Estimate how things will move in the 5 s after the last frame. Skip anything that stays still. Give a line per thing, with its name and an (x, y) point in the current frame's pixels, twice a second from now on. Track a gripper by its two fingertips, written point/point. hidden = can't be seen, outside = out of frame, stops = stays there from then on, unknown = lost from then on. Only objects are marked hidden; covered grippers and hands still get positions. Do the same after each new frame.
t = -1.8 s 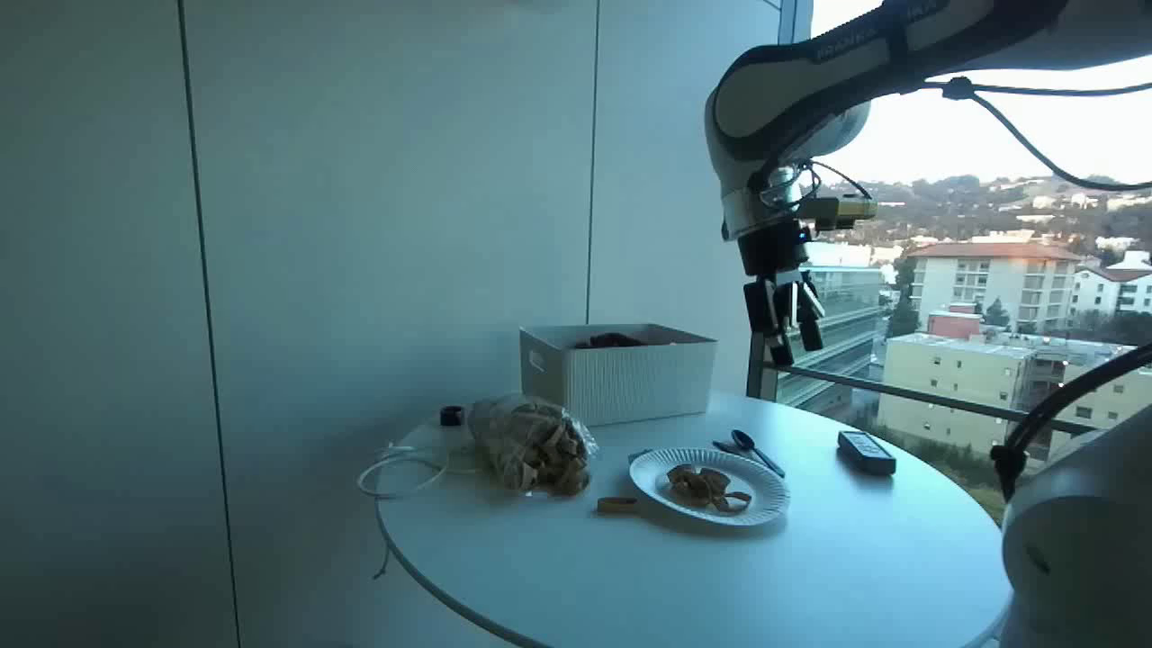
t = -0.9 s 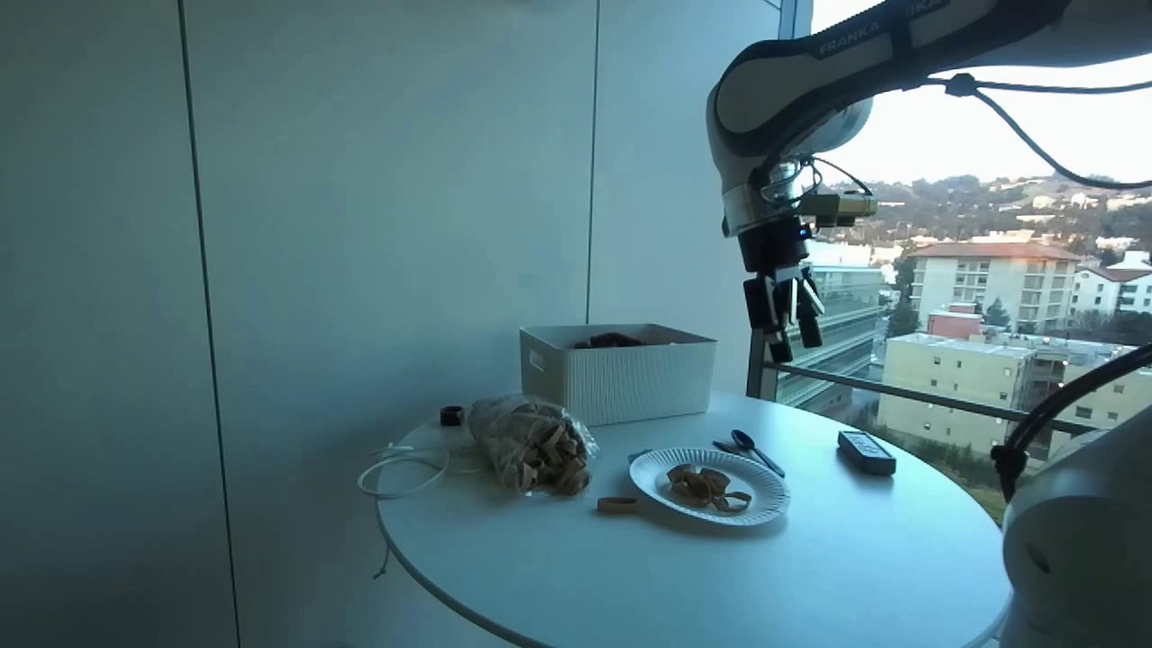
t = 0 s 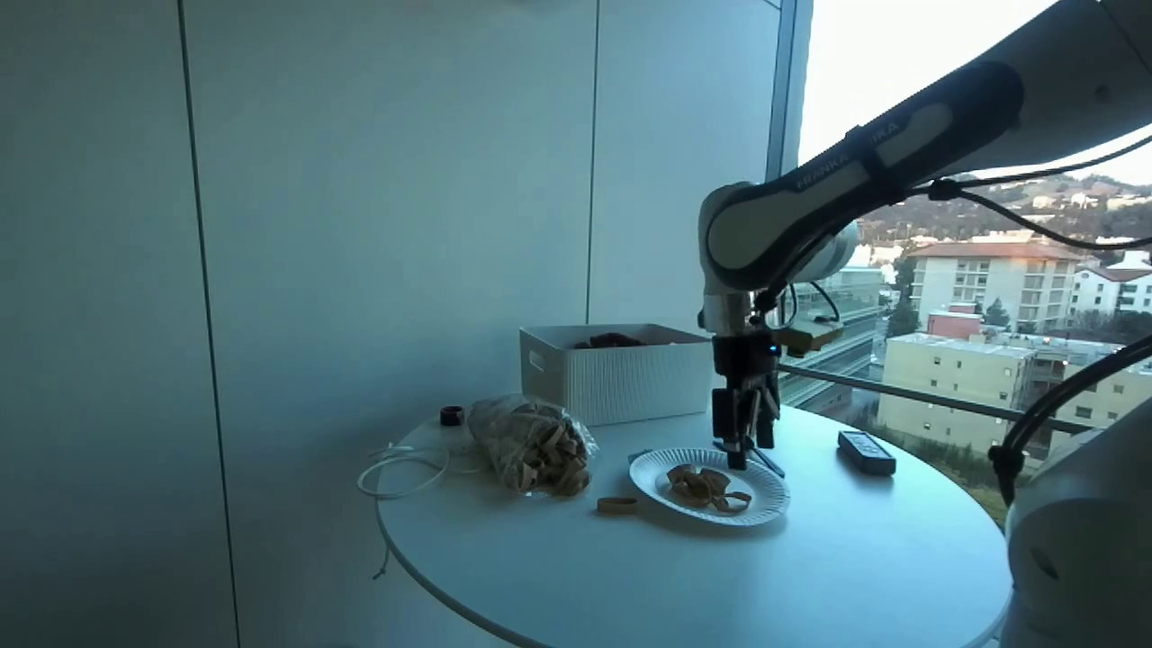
bunch of tan rubber bands: (702, 484) (702, 484) (702, 484) (705, 486) (706, 483) (704, 474) (710, 458) (701, 479) (618, 496) (527, 511) (556, 486)
gripper: (765, 447)/(740, 467) (731, 462)/(710, 486) (707, 464)/(686, 490) (713, 484)/(695, 505) (709, 489)/(703, 496) (708, 479)/(705, 483) (714, 454)/(711, 458) (698, 479)/(699, 482) (617, 495)/(617, 498) (522, 504)/(521, 507) (542, 480)/(540, 483)

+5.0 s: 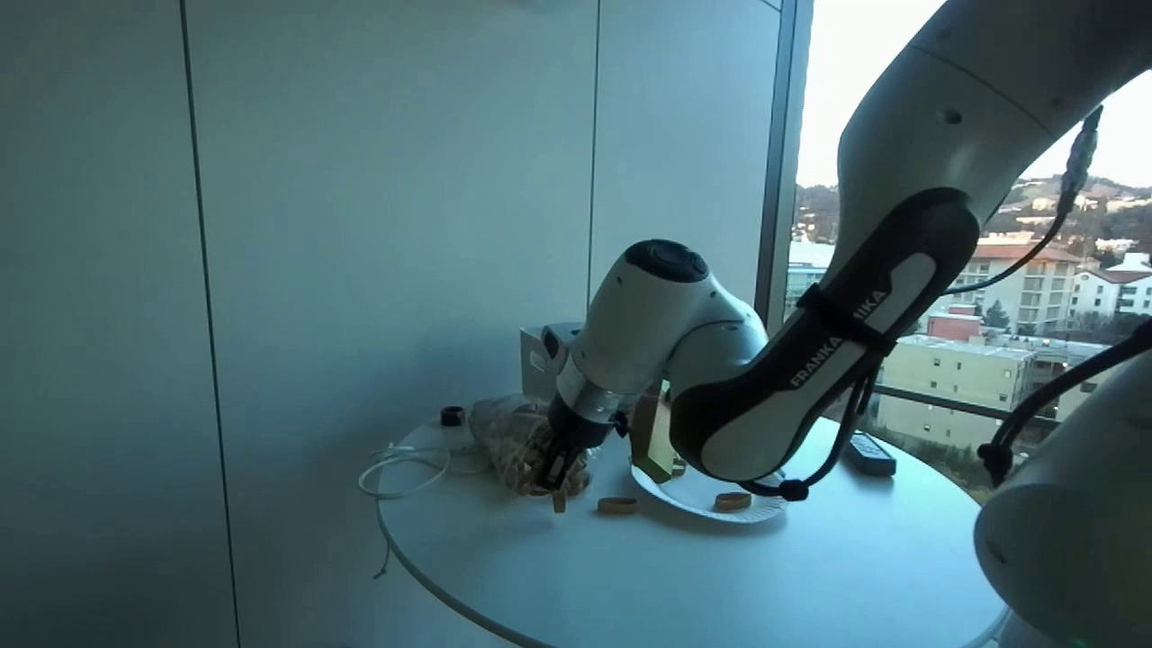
bunch of tan rubber bands: (556, 486) (569, 494) (580, 501) stops
tan rubber band: (671, 468) (671, 468) (671, 468) (671, 468) (671, 468) (671, 468) (671, 468) (672, 467) (674, 463) (676, 460) (691, 455)
gripper: (542, 480)/(540, 483) (586, 484)/(578, 509) (580, 471)/(569, 514) (620, 421)/(606, 463) (701, 423)/(682, 456) (708, 462)/(691, 488) (690, 451)/(670, 480) (684, 458)/(665, 482) (679, 458)/(667, 471) (674, 467)/(672, 469) (693, 455)/(691, 458)

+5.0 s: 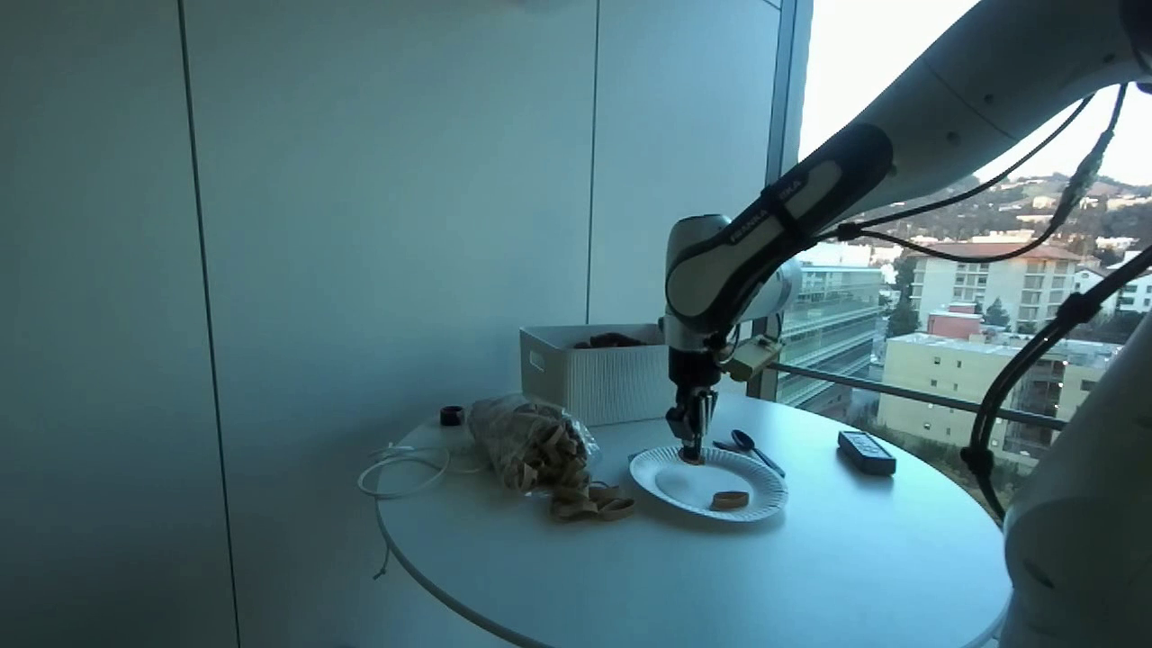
tan rubber band: (691, 455) (750, 464) (763, 491) (762, 496) (760, 502) (760, 502) (759, 502) (757, 501) (752, 498) stops
tan rubber band: (731, 500) (731, 500) (731, 500) (731, 500) (731, 500) (731, 500) (730, 501) (729, 501) (724, 496) (714, 493) (703, 482)
gripper: (693, 455)/(691, 458) (755, 461)/(753, 463) (765, 487)/(764, 489) (754, 491)/(753, 495) (753, 489)/(750, 510) (748, 478)/(745, 505) (745, 484)/(743, 513) (742, 488)/(730, 516) (736, 496)/(724, 511) (727, 500)/(725, 502) (715, 488)/(712, 493)

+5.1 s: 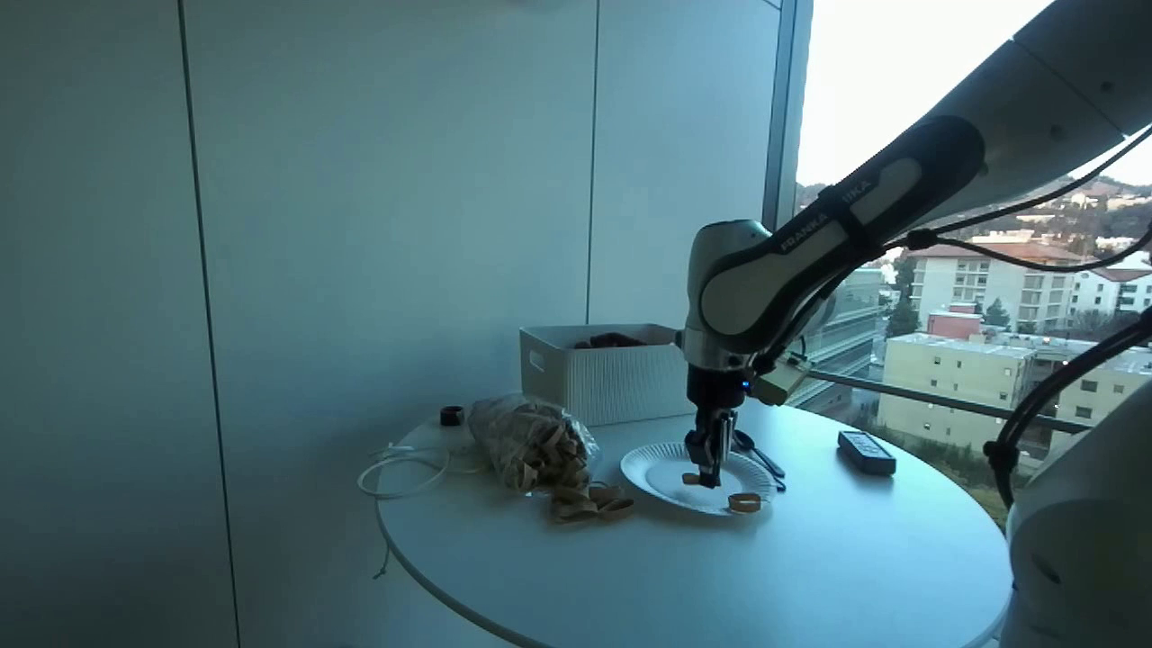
tan rubber band: (743, 502) (743, 502) (743, 502) (743, 502) (743, 502) (743, 502) (743, 503) (741, 507) (736, 504) (726, 480) (694, 471)
tan rubber band: (700, 479) (712, 467) (732, 474) (754, 485) (758, 495) (753, 497) (753, 498) (754, 501) (752, 500) (743, 476) (717, 467)
gripper: (710, 481)/(708, 485) (716, 466)/(713, 470) (765, 468)/(763, 473) (770, 480)/(768, 485) (765, 495)/(763, 500) (763, 483)/(754, 505) (759, 483)/(751, 511) (752, 502)/(748, 519) (747, 509)/(746, 512) (737, 480)/(736, 484) (708, 480)/(710, 484)

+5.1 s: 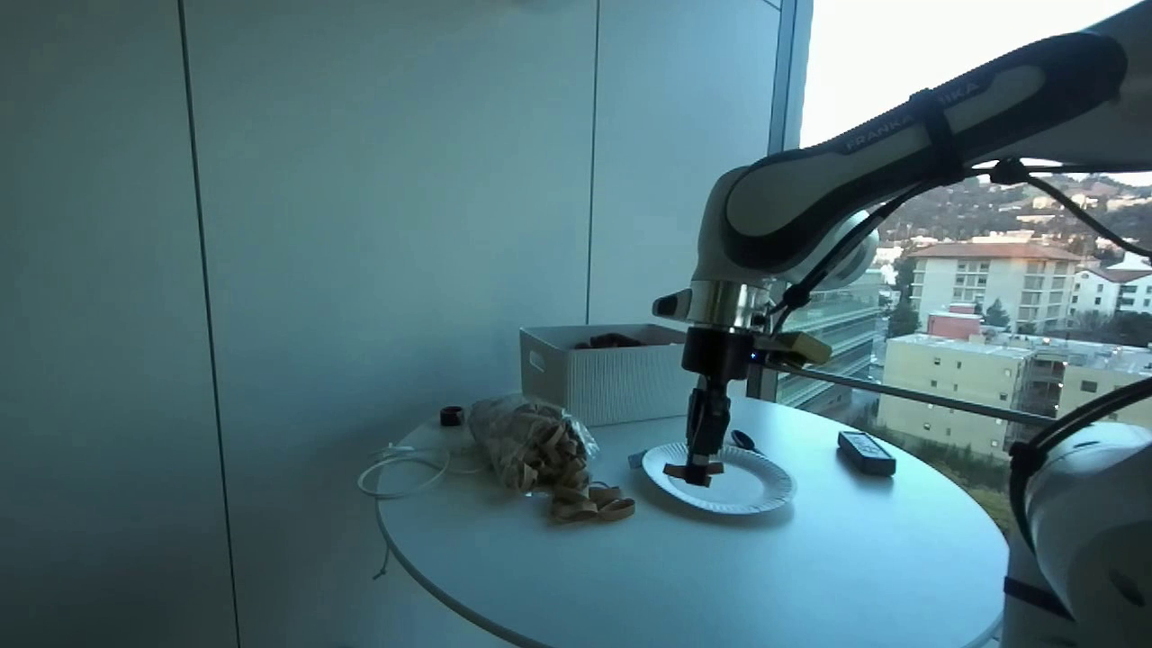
tan rubber band: (682, 472) (590, 466) (553, 497) (559, 497) (537, 510) (523, 517) stops
tan rubber band: (707, 468) (616, 468) (569, 497) (577, 502) (578, 521) (578, 530) stops
gripper: (693, 479)/(694, 483) (603, 476)/(603, 480) (546, 497)/(544, 504) (563, 497)/(559, 511) (563, 476)/(552, 521) (578, 468)/(563, 516) (661, 417)/(641, 451) (704, 415)/(681, 444) (713, 398)/(686, 425) (762, 376)/(725, 398) (781, 406)/(740, 420)

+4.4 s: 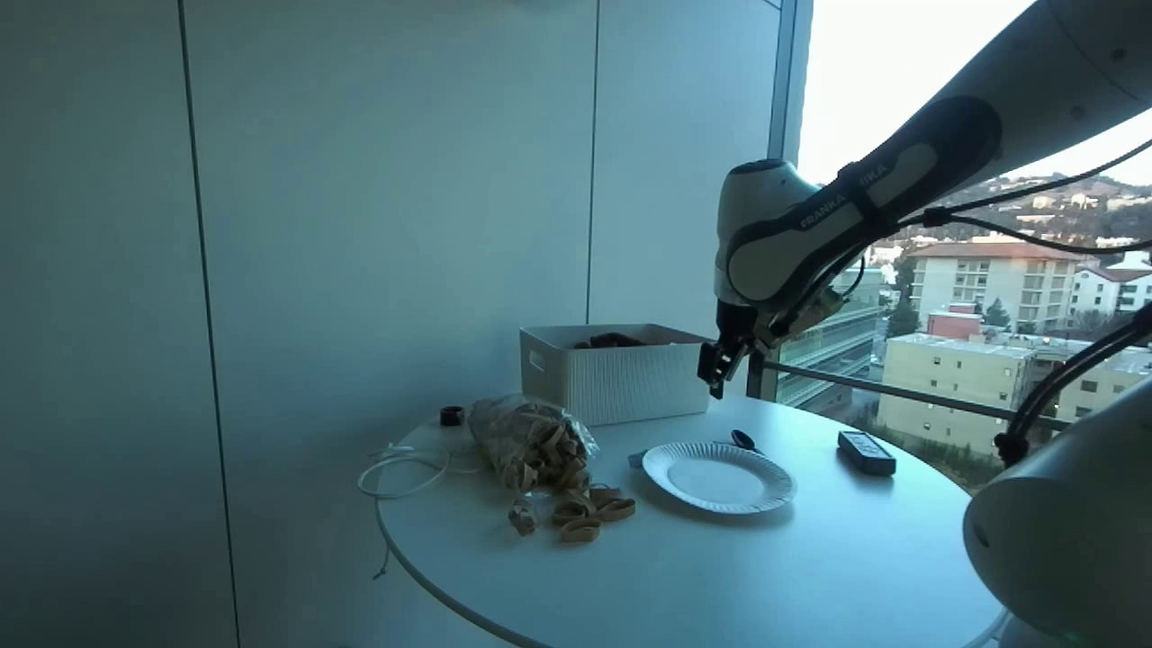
black plastic spoon: (756, 452) (756, 452) (756, 452) (756, 452) (757, 452) (758, 452) (759, 440) (760, 422) (761, 404) (774, 431) (787, 466)
gripper: (753, 373)/(717, 395) (780, 402)/(739, 418) (769, 415)/(727, 423) (761, 422)/(721, 431) (764, 425)/(723, 434) (761, 435)/(735, 441) (753, 436)/(741, 439) (751, 431)/(739, 433) (741, 397)/(731, 400) (731, 399)/(725, 402) (746, 471)/(743, 475)

